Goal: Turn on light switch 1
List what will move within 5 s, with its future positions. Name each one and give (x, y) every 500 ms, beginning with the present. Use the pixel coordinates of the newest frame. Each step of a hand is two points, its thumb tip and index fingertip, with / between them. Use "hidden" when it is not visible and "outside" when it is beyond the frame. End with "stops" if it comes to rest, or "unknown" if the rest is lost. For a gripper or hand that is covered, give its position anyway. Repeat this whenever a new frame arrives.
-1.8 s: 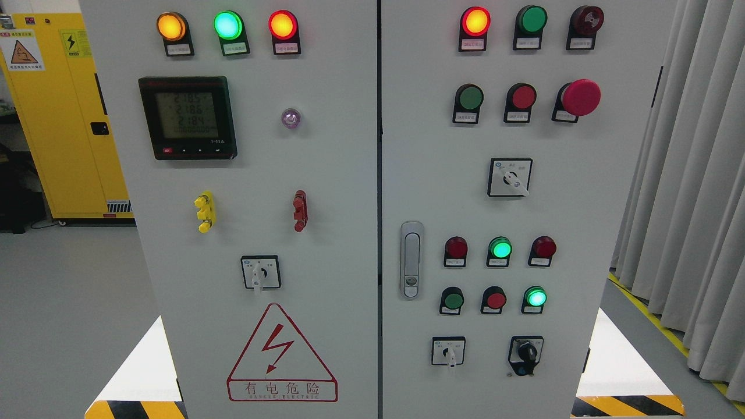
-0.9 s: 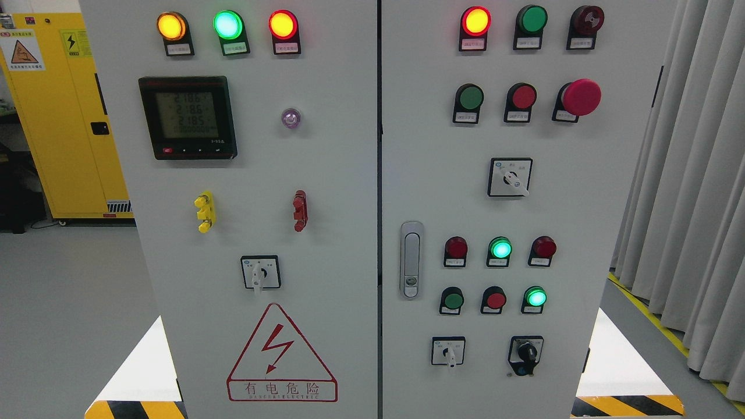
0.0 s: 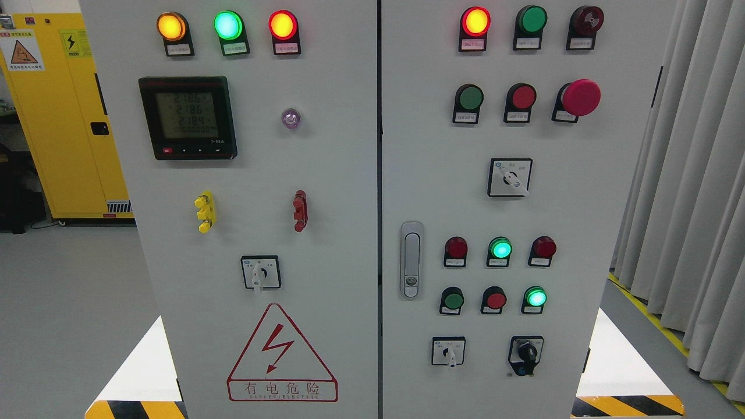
grey robot hand: outside outside outside outside outside outside (245, 374)/(226, 376) (248, 343)/(227, 346) (253, 316)/(231, 321) (257, 300)/(236, 307) (261, 289)/(241, 298)

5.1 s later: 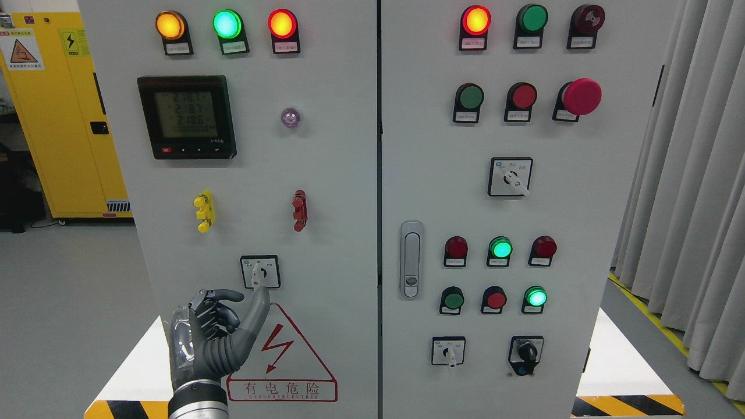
grey robot hand: (262, 287)/(242, 297) (264, 283)/(246, 294) (266, 282)/(249, 294) (268, 280)/(251, 292) (271, 278)/(253, 292) (272, 276)/(254, 292) (270, 275)/(254, 290) (268, 274)/(253, 288) stops

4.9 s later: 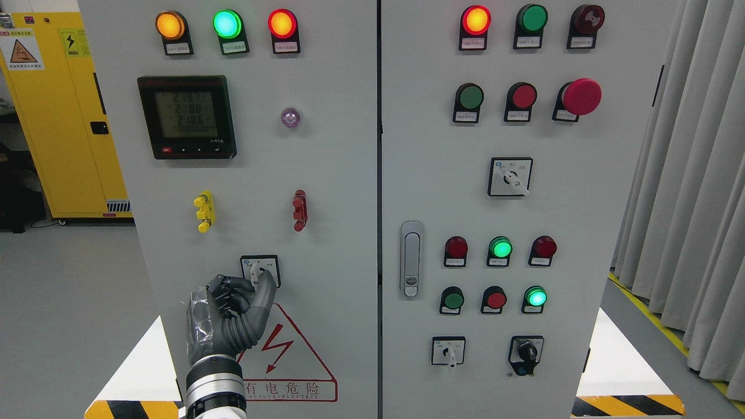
grey robot hand: (265, 271)/(253, 286) (265, 271)/(253, 287) (265, 270)/(253, 287) (264, 270)/(254, 287) (261, 269)/(254, 288) (261, 269)/(254, 289) (263, 270)/(255, 290) (269, 270)/(258, 290) (276, 271)/(261, 292) (271, 286)/(257, 307) (262, 325)/(247, 345)

